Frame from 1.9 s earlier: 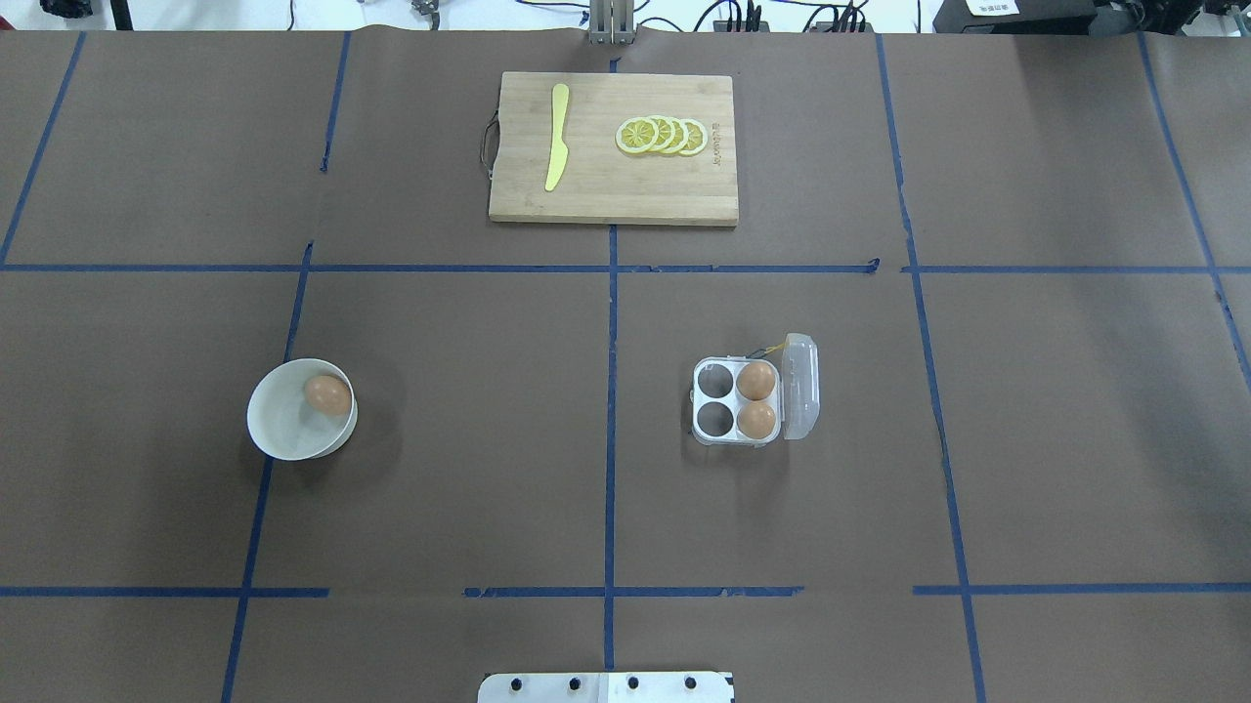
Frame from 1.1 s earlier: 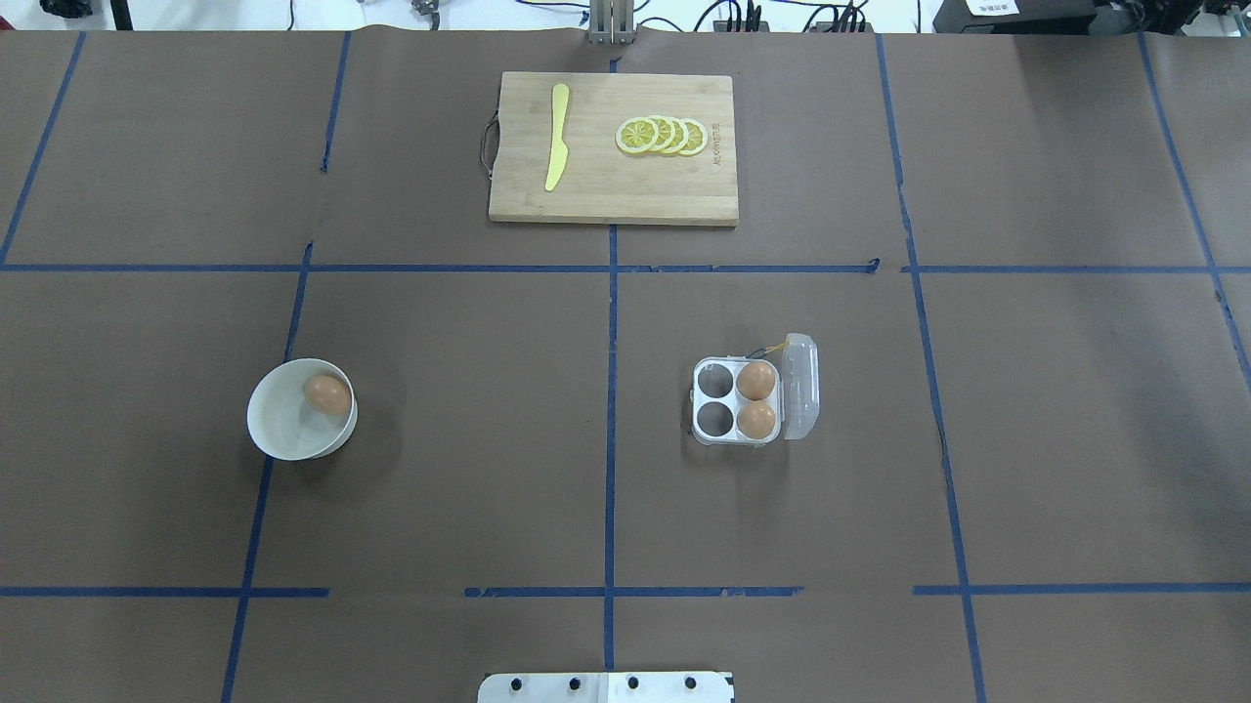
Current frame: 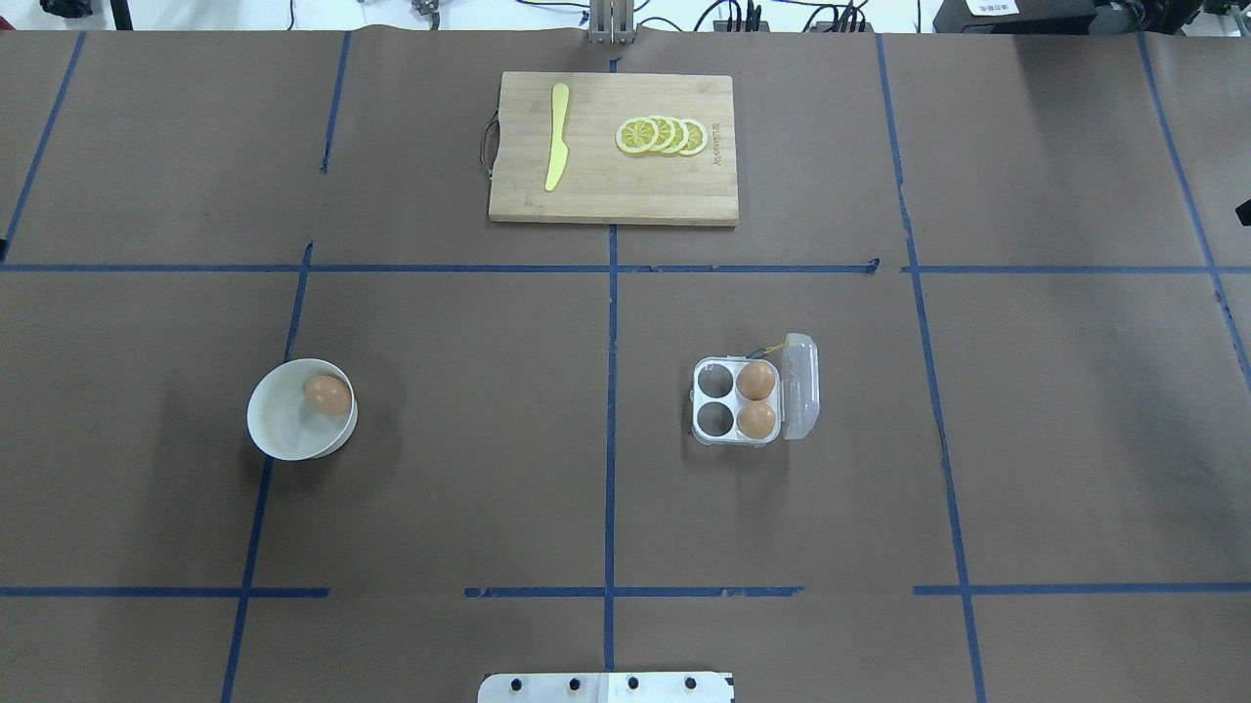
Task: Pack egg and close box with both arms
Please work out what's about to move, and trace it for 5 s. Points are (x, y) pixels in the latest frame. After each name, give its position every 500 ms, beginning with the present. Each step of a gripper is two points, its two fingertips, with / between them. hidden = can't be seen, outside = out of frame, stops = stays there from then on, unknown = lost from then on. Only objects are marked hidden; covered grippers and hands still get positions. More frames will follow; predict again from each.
brown egg: (328, 394) (328, 394) (328, 394) (328, 394) (328, 394) (327, 396) (324, 399) (321, 403) (316, 408) (313, 404) (364, 359)
robot's left gripper: outside (198, 335)/(260, 310) (289, 379)/(346, 336) (288, 386)/(335, 346) (285, 409)/(328, 374) (288, 415)/(328, 382) (291, 416)/(330, 385) (298, 417)/(335, 388) (301, 416)/(331, 393) (298, 412)/(328, 389) (342, 365)/(376, 345)
robot's right gripper: (1244, 218)/outside (1234, 223)/outside (1227, 230)/outside (1208, 239)/outside stops

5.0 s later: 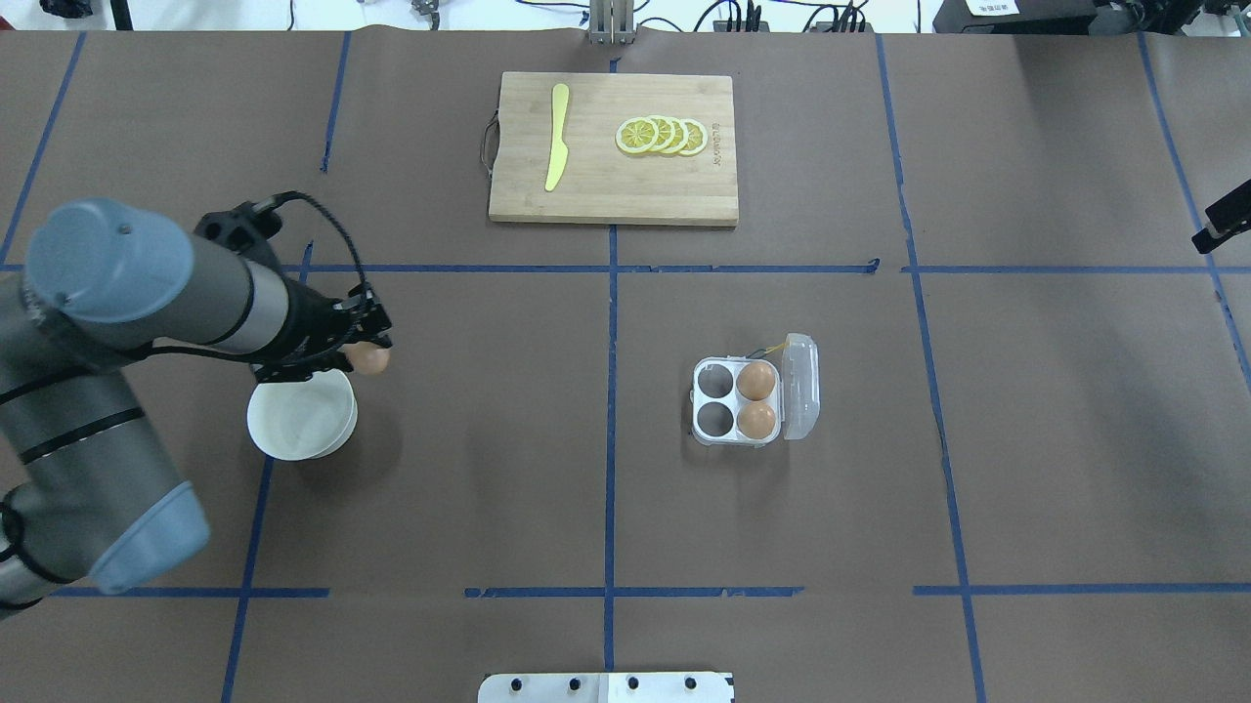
brown egg: (366, 357) (543, 367) (682, 389) (715, 414) stops
robot's left gripper: (348, 363)/(382, 342) (530, 331)/(566, 319) (673, 384)/(711, 379) (699, 405)/(737, 401) (686, 405)/(747, 399) (622, 355)/(692, 349) (416, 246)/(485, 251) (250, 140)/(318, 149) (209, 118)/(278, 127) (92, 127)/(163, 151) outside
robot's right gripper: (1201, 246)/outside (1199, 243)/outside (1194, 244)/outside (1191, 245)/outside (1188, 245)/outside (1104, 254)/(1178, 251) (963, 293)/(1036, 298) (793, 365)/(866, 376) (725, 325)/(802, 346) (926, 228)/(1004, 244) (1232, 187)/outside

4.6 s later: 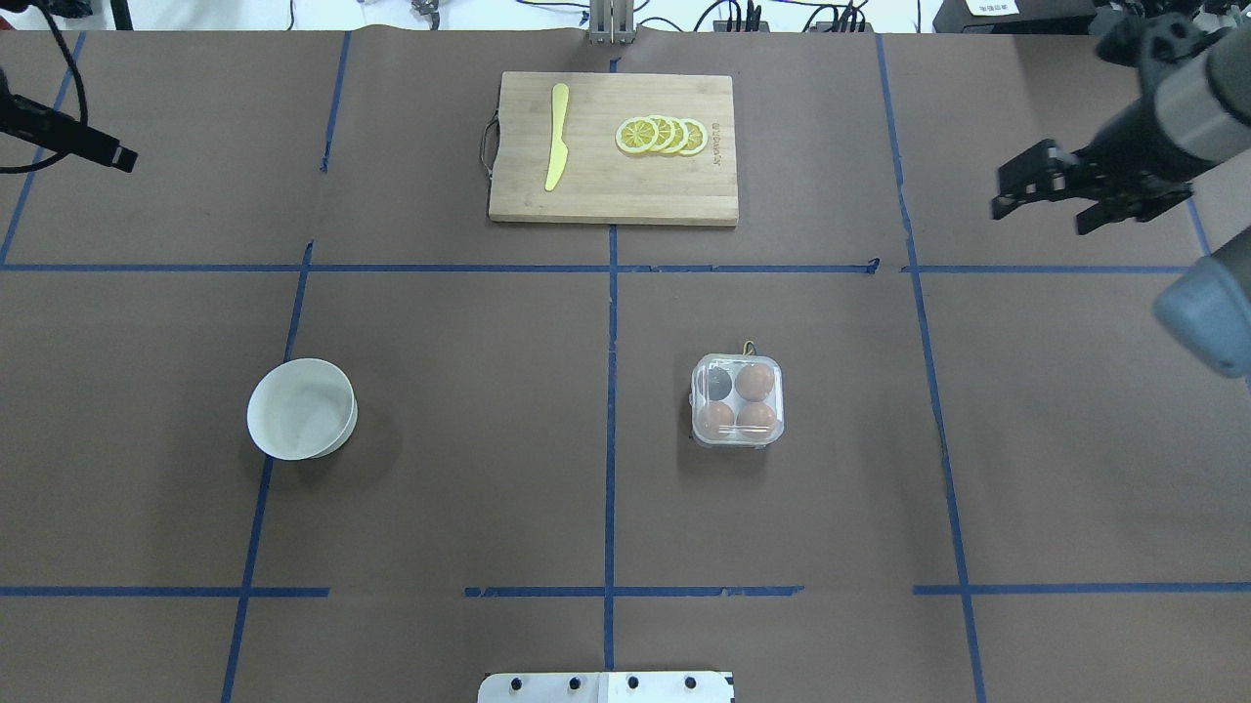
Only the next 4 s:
robot's left gripper: (54, 133)/(125, 160) outside outside outside outside outside outside outside outside
robot's right gripper: (995, 214)/(1073, 227) outside outside outside outside outside outside outside outside

